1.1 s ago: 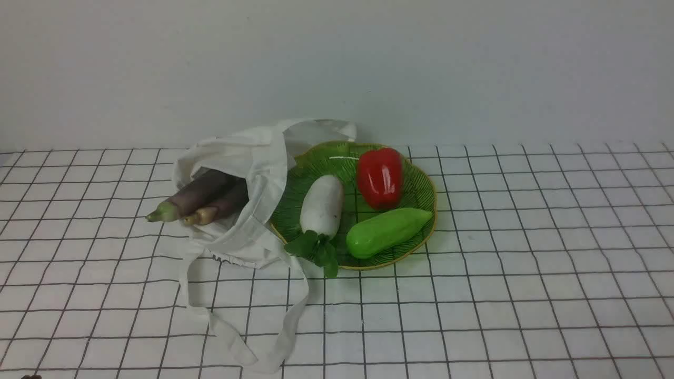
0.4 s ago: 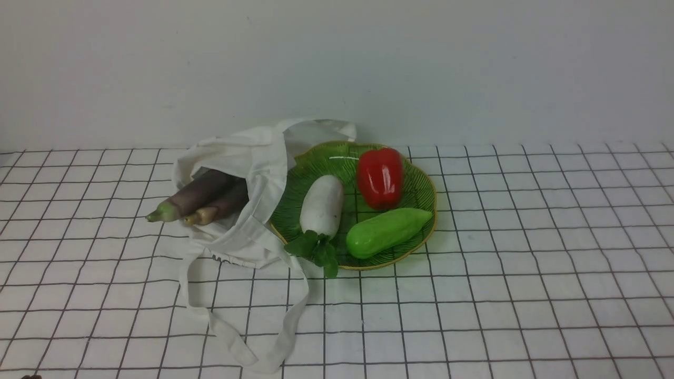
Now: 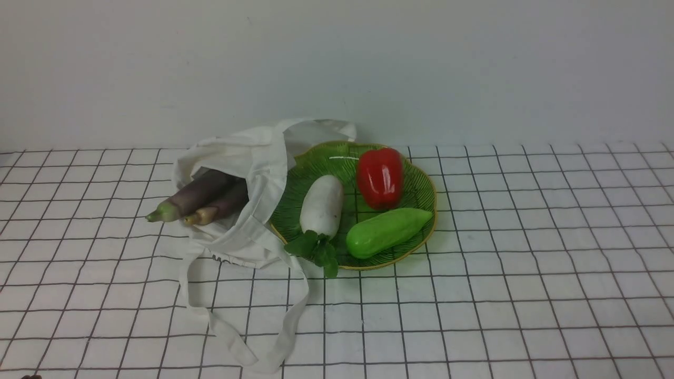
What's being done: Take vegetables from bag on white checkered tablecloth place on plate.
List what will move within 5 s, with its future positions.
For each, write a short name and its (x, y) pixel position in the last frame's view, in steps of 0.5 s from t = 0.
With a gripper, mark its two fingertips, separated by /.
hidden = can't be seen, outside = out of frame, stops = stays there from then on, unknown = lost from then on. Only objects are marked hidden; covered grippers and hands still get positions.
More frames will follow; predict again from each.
dark purple eggplant with tan stem: (223, 203) (223, 203) (223, 203) (223, 203) (223, 203) (223, 203) (223, 203) (222, 203) (215, 190) (200, 151) (310, 160)
purple eggplant with green stem: (194, 195) (194, 195) (194, 195) (194, 195) (194, 195) (194, 195) (193, 194) (188, 191) (192, 195) (224, 201) (233, 202)
robot's left gripper: outside outside (102, 367)/(102, 367) (129, 347)/(129, 347) (145, 243)/(145, 243) (205, 180)/(213, 182) (205, 203)/(225, 214) (196, 204)/(215, 216) (190, 205)/(204, 212) (158, 198)/(176, 205) (310, 191)/(327, 195)

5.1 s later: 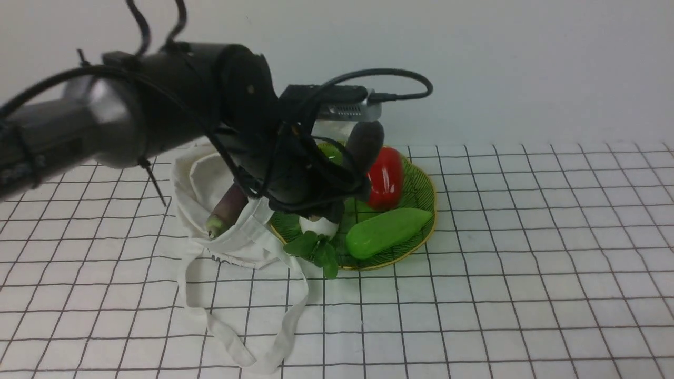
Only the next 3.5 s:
dark purple eggplant with tan stem: (351, 166) (345, 207) (346, 206) stops
robot's left gripper: (328, 202)/(345, 205) (332, 204)/(364, 202) (295, 156)/(303, 158) (166, 222)/(166, 222) (153, 367)/(153, 367) (91, 339)/(91, 339) outside outside

